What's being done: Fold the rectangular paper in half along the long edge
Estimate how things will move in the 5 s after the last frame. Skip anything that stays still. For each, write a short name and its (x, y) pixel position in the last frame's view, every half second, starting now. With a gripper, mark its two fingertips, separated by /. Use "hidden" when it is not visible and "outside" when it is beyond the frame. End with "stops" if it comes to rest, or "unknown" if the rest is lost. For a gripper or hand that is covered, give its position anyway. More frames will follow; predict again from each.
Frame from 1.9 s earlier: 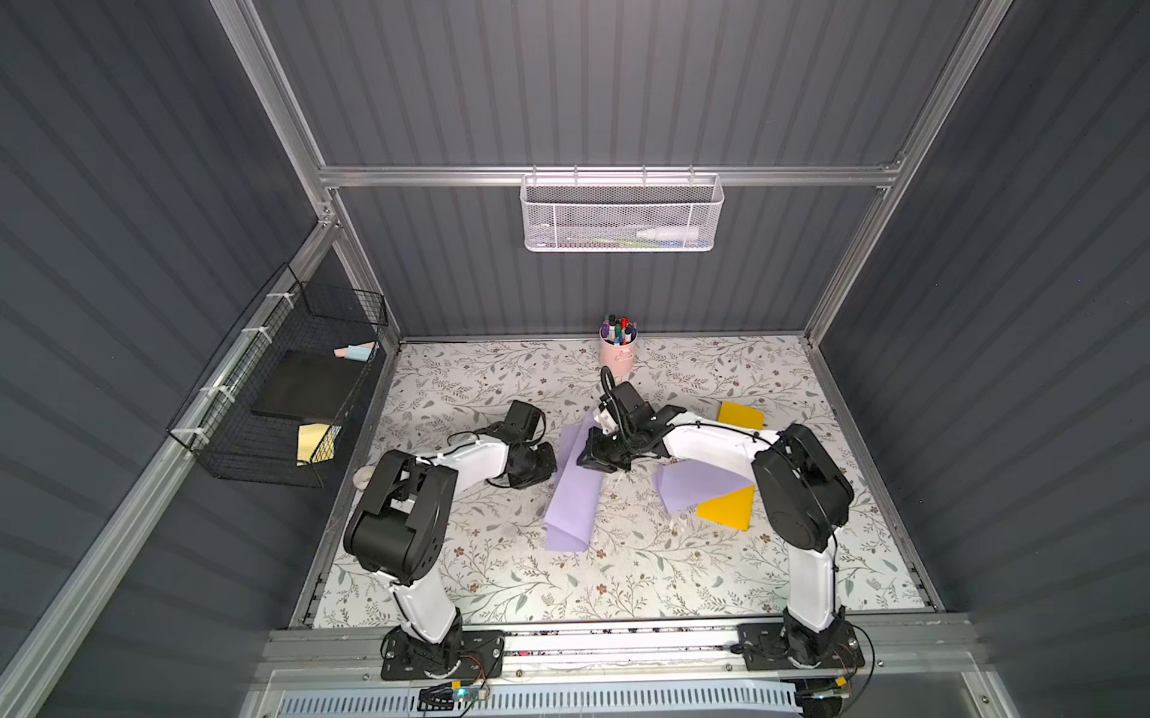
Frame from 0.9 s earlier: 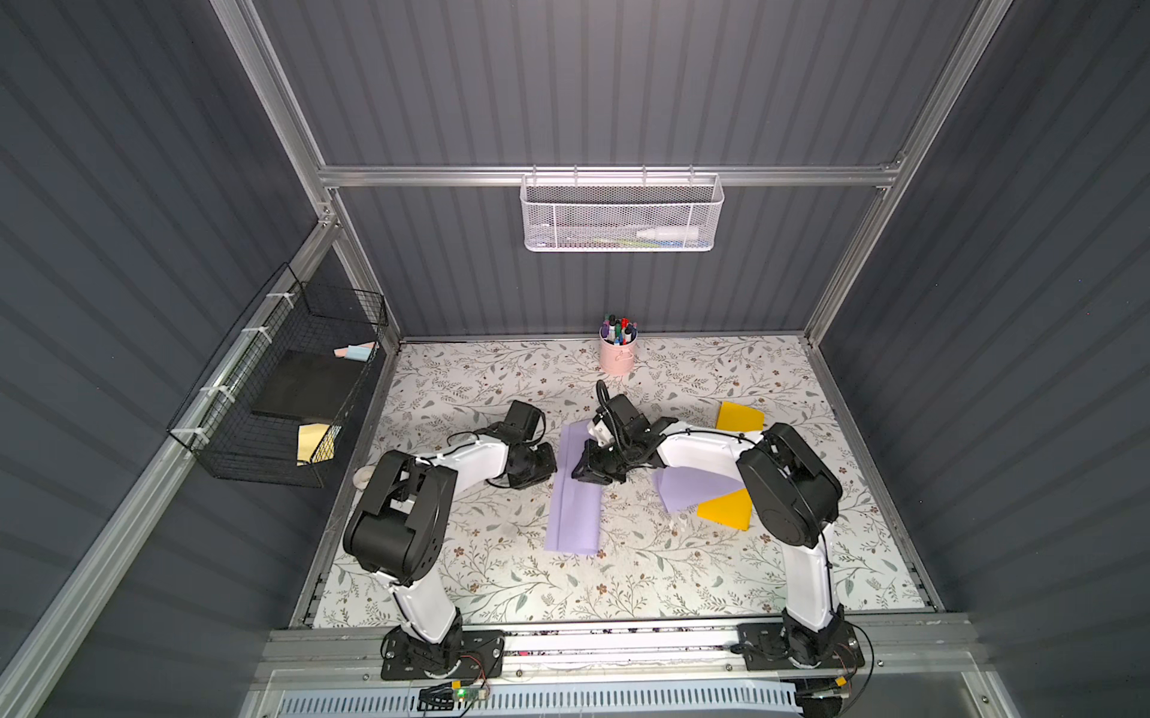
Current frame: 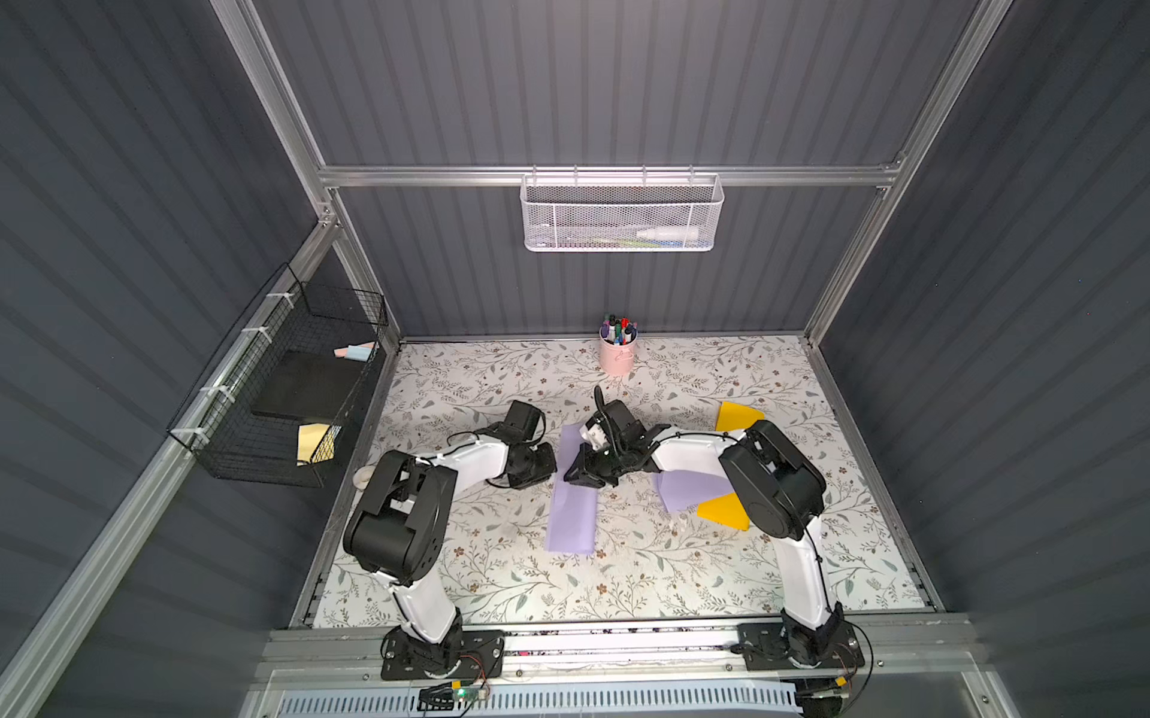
robot's right gripper: (563, 480)/(568, 482) (563, 480)/(568, 482) (562, 478)/(567, 481) (559, 475)/(564, 477) (559, 475)/(563, 478) (559, 476)/(564, 478) (559, 476)/(564, 478) (559, 476)/(563, 478) (571, 441)/(576, 445) (592, 459)/(598, 463) (589, 465)/(593, 468)

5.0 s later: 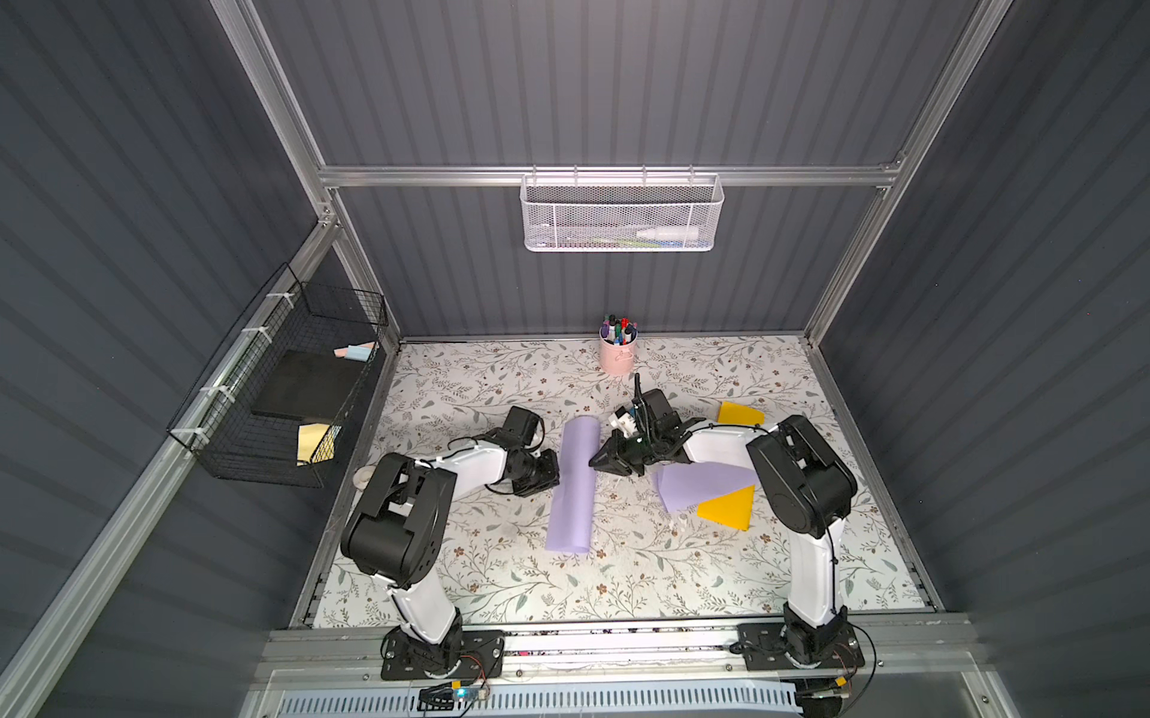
robot's right gripper: (589, 465)/(593, 468) (584, 460)/(588, 463) (582, 453)/(586, 456) (583, 465)/(587, 468) (582, 469)/(586, 472) (581, 473)/(585, 476) (582, 475)/(586, 478) (582, 475)/(586, 479) (588, 476)/(590, 478) (621, 472)/(622, 472) (588, 454)/(589, 454)

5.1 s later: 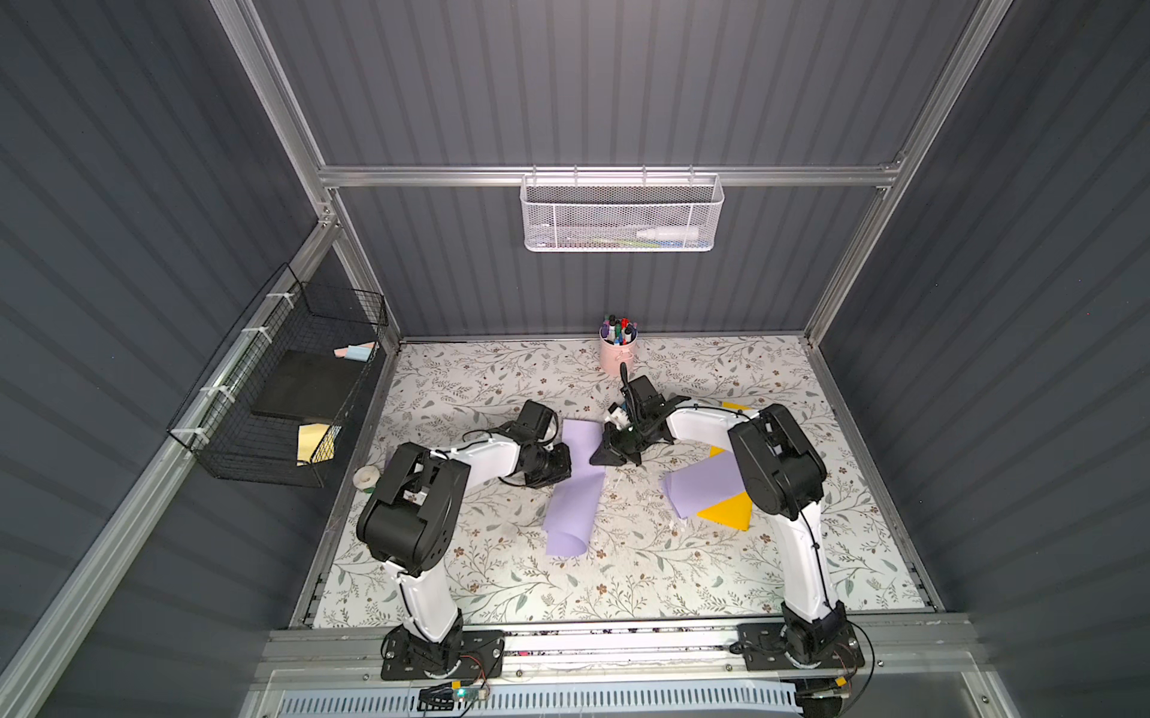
robot's right gripper: (590, 462)/(590, 463) (621, 458)/(621, 458) (584, 444)/(585, 444) (605, 457)/(605, 457) (609, 449)/(610, 449) (600, 450)/(600, 450) (617, 445)/(617, 445) (602, 445)/(602, 445) (634, 435)/(634, 435) (598, 439)/(599, 440) (633, 437)/(633, 437)

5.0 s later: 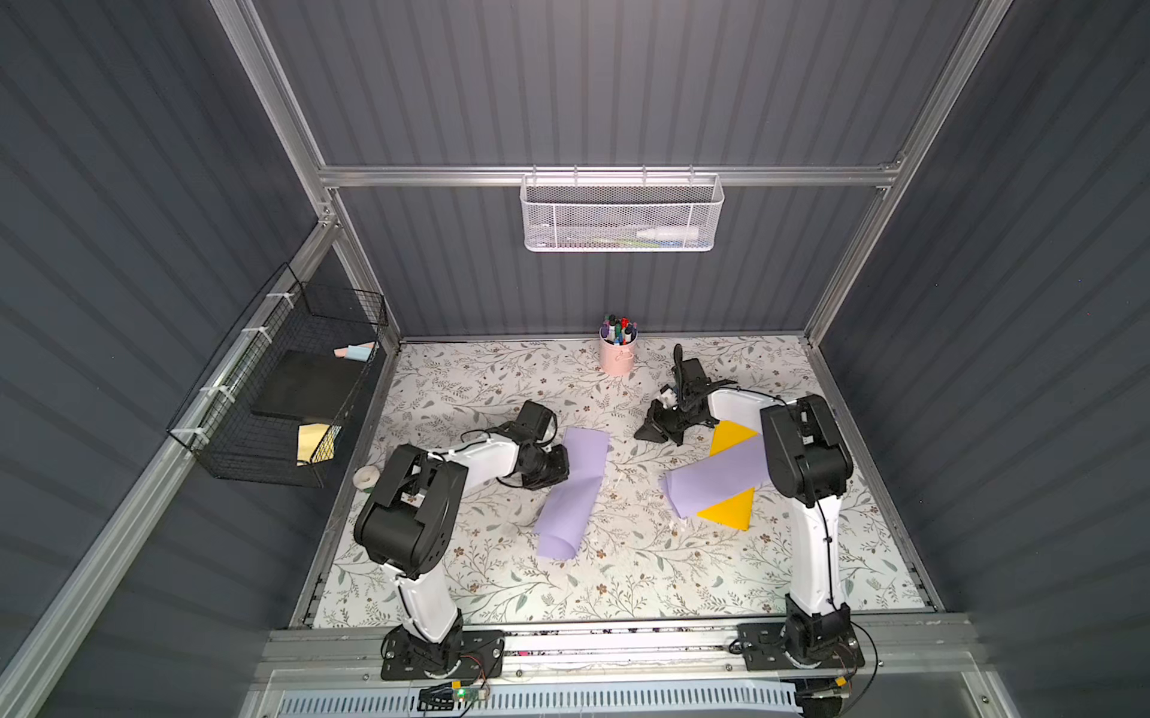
robot's right gripper: (632, 437)/(633, 437) (580, 477)/(581, 477) (606, 499)/(607, 500) (581, 493)/(582, 494) (602, 530)/(602, 530) (608, 513)/(609, 513) (604, 512)/(604, 512) (602, 513)/(603, 513) (592, 516)/(593, 516) (619, 525)/(619, 525) (585, 547)/(586, 547)

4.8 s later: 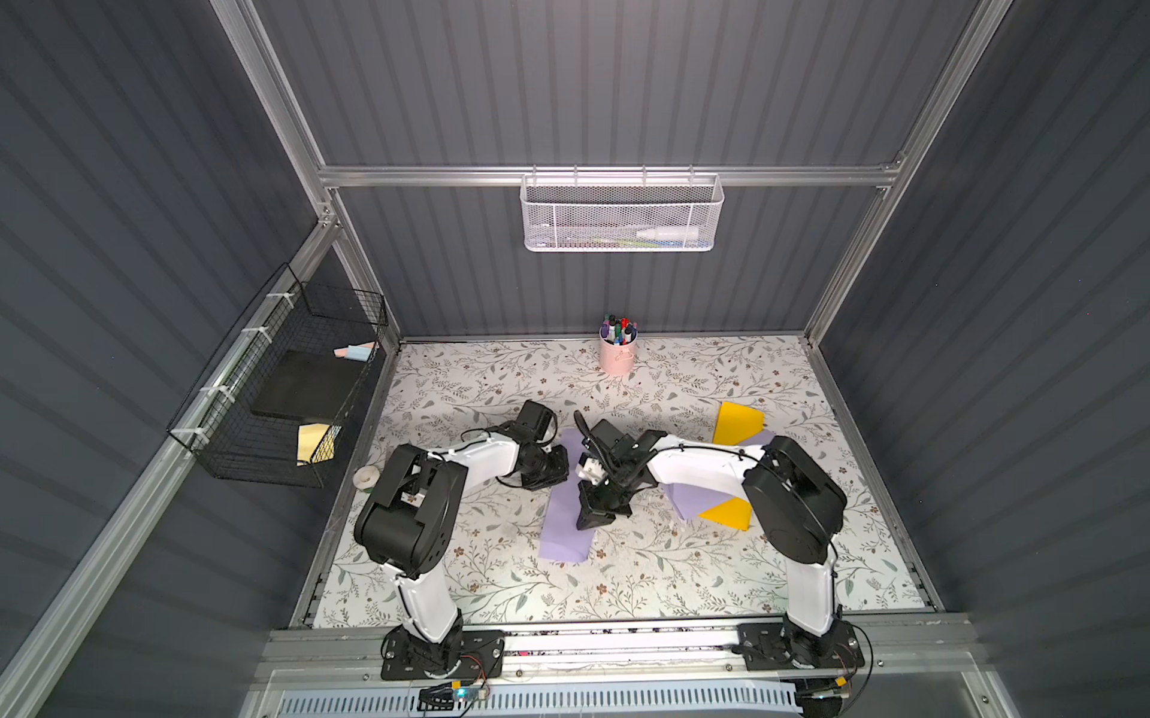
robot's right gripper: (579, 527)/(579, 527) (610, 565)/(611, 565) (594, 534)/(594, 534) (590, 553)/(591, 553) (628, 553)/(630, 554) (588, 545)/(601, 550) (588, 548)/(588, 548) (586, 536)/(600, 541) (592, 527)/(597, 529) (582, 498)/(595, 504) (583, 496)/(592, 501)

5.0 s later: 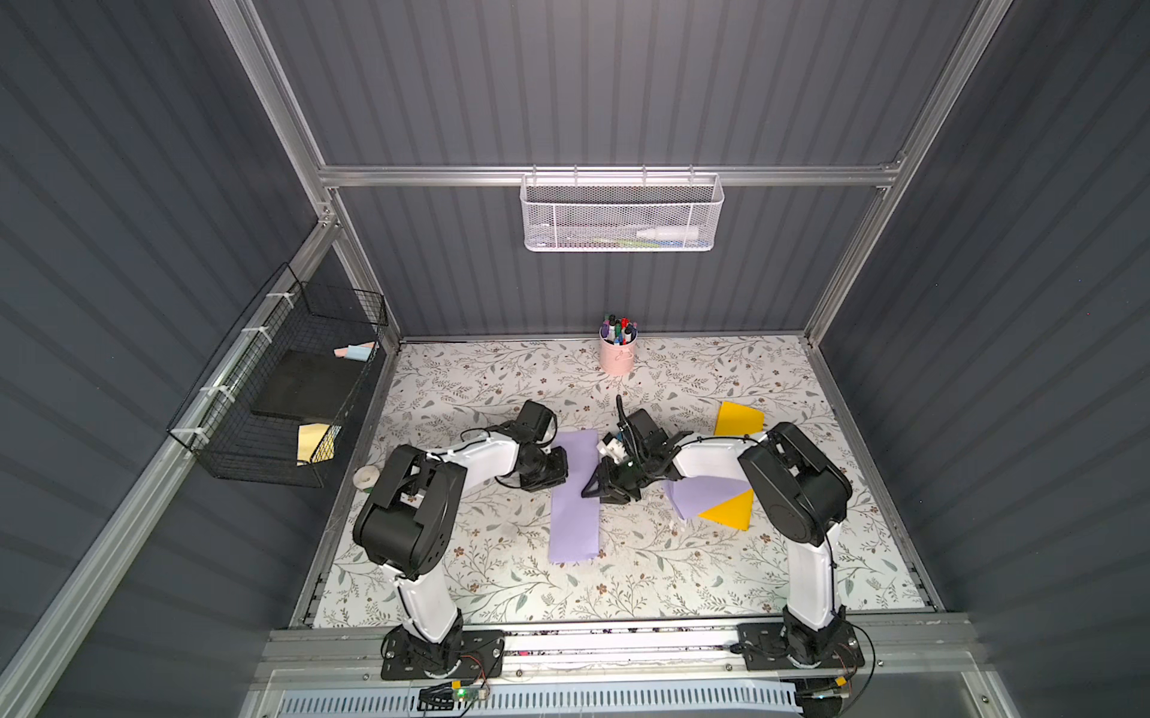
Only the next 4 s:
lavender rectangular paper: (575, 495) (578, 494) (581, 489) (591, 470) (595, 461) stops
robot's left gripper: (561, 481)/(562, 481) (561, 481)/(562, 481) (562, 480)/(563, 480) (581, 449)/(585, 448) (494, 369)/(543, 361) (446, 456)/(489, 458) (451, 456)/(493, 454) (443, 462)/(485, 456) (442, 461)/(484, 454)
robot's right gripper: (583, 496)/(592, 501) (592, 473)/(593, 474) (605, 452)/(615, 458) (647, 437)/(661, 443) (730, 399)/(769, 412) (785, 433)/(836, 452) (775, 438)/(822, 457) (751, 431)/(794, 442) (750, 426)/(793, 436)

